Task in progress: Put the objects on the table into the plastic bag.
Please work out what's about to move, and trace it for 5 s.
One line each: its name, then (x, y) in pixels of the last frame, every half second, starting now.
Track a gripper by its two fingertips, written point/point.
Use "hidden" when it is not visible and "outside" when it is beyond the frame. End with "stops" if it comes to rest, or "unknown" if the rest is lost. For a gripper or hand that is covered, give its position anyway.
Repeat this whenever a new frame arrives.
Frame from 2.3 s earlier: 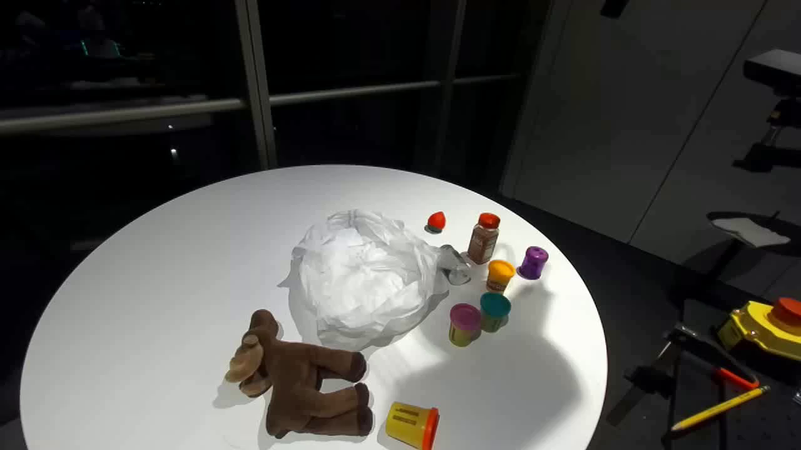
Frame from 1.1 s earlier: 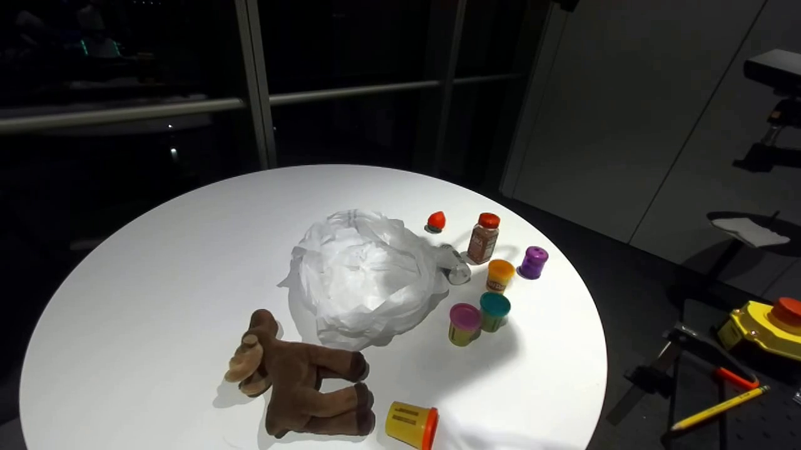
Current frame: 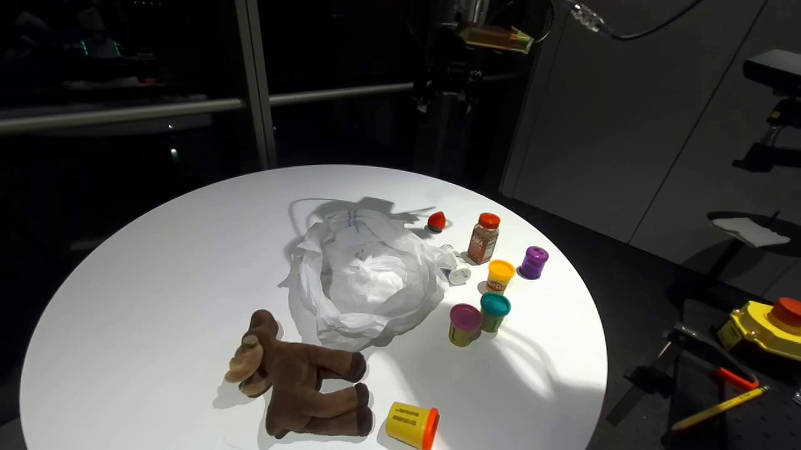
red toy strawberry: (436, 221) (436, 221) (436, 221) (436, 221) (436, 221) (436, 221) (436, 221) (438, 221) (446, 223) (438, 218) (399, 210)
gripper: (461, 125)/(428, 126) (451, 154)/(420, 157) (448, 153)/(418, 155) (449, 167)/(419, 170) (453, 200)/(422, 205) (457, 209)/(426, 213) (458, 215)/(427, 219) (454, 217)/(431, 221) (456, 220)/(441, 223) (456, 212)/(442, 215) (404, 218)/(389, 224)

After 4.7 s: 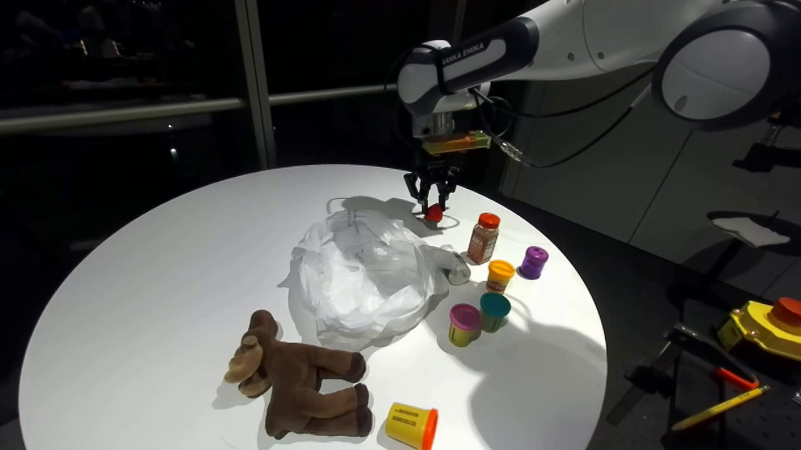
red toy strawberry: (433, 215) (382, 207) (354, 206) (361, 215) (362, 232) (358, 254) stops
gripper: (444, 211)/(429, 215) (382, 214)/(366, 221) (360, 186)/(342, 193) (375, 200)/(358, 211) (373, 221)/(359, 232) (363, 254)/(352, 267) (366, 235)/(339, 259) (388, 215)/(352, 231) (451, 214)/(412, 221) (538, 201)/(496, 206) (546, 202)/(505, 208)

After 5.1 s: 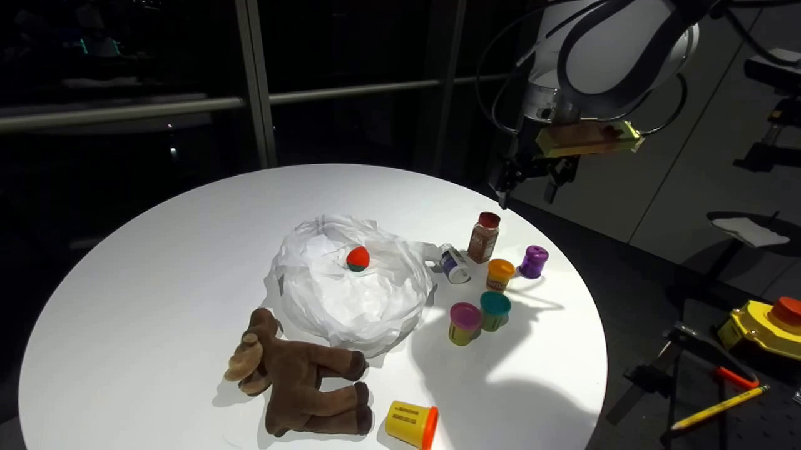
spice jar with red lid: (483, 239) (483, 239) (483, 239) (483, 239) (483, 239) (483, 239) (483, 239) (490, 233) (500, 207) (488, 157) (416, 166)
gripper: (546, 202)/(505, 208) (548, 193)/(507, 203) (528, 196)/(491, 211) (512, 207)/(478, 219) (503, 209)/(471, 218) (501, 219)/(472, 230) (503, 226)/(476, 237) (499, 233)/(484, 239) (521, 201)/(504, 208) (511, 142)/(492, 155) (429, 146)/(411, 161)

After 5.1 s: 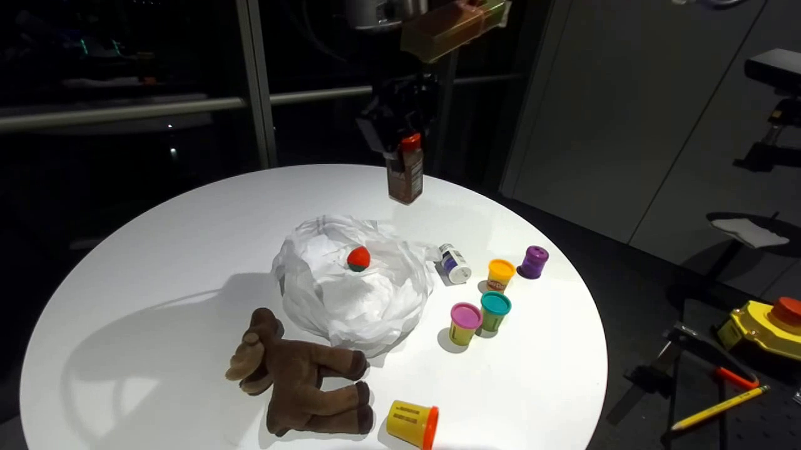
spice jar with red lid: (404, 169) (390, 228) (387, 236) (385, 241) (385, 242) (385, 240) (384, 245) stops
gripper: (419, 155)/(400, 170) (401, 219)/(385, 234) (398, 217)/(383, 229) (400, 224)/(386, 237) (395, 235)/(383, 248) (396, 226)/(383, 238) (395, 234)/(382, 247) (391, 238)/(368, 259) (382, 211)/(350, 229) (431, 183)/(395, 198) (482, 177)/(444, 196)

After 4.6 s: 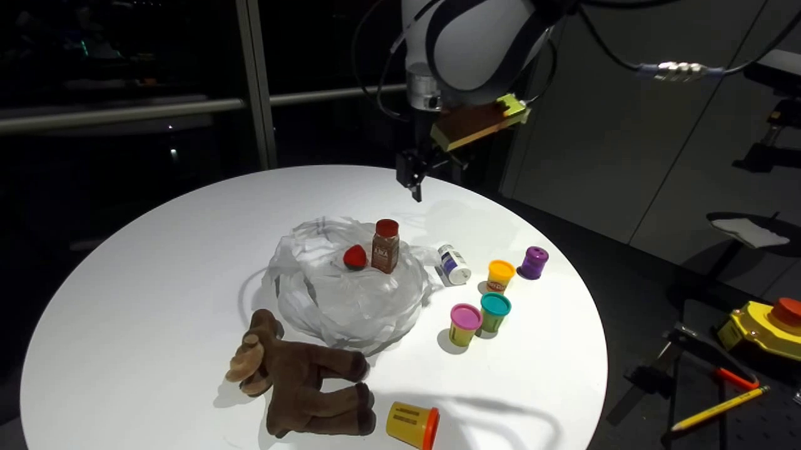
white bottle with purple label: (454, 264) (454, 264) (454, 264) (454, 264) (454, 264) (454, 264) (457, 264) (459, 258) (459, 228) (413, 256) (371, 282)
gripper: (453, 180)/(416, 198) (482, 178)/(444, 197) (482, 178)/(445, 198) (483, 196)/(448, 216) (476, 223)/(442, 240) (474, 241)/(443, 258) (466, 258)/(441, 272) (468, 259)/(451, 268) (463, 226)/(445, 237) (421, 256)/(404, 274) (372, 269)/(356, 289)

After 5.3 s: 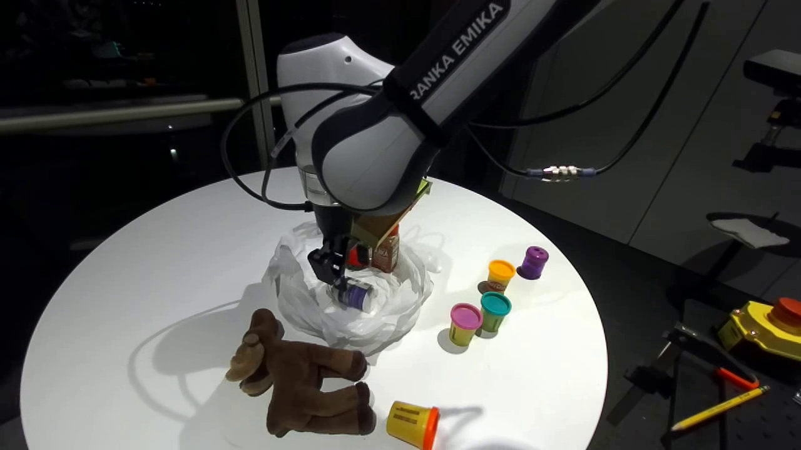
Play-Doh tub with orange lid: (499, 276) (499, 276) (499, 276) (499, 276) (499, 276) (500, 276) (501, 276) (502, 276) (504, 264) (472, 238) (413, 261)
gripper: (363, 264)/(343, 287) (398, 230)/(370, 261) (488, 214)/(465, 240) (517, 239)/(496, 261) (505, 266)/(485, 290) (506, 255)/(483, 276) (514, 259)/(492, 282) (514, 270)/(498, 288) (513, 263)/(502, 276) (481, 233)/(469, 249) (424, 257)/(411, 276)

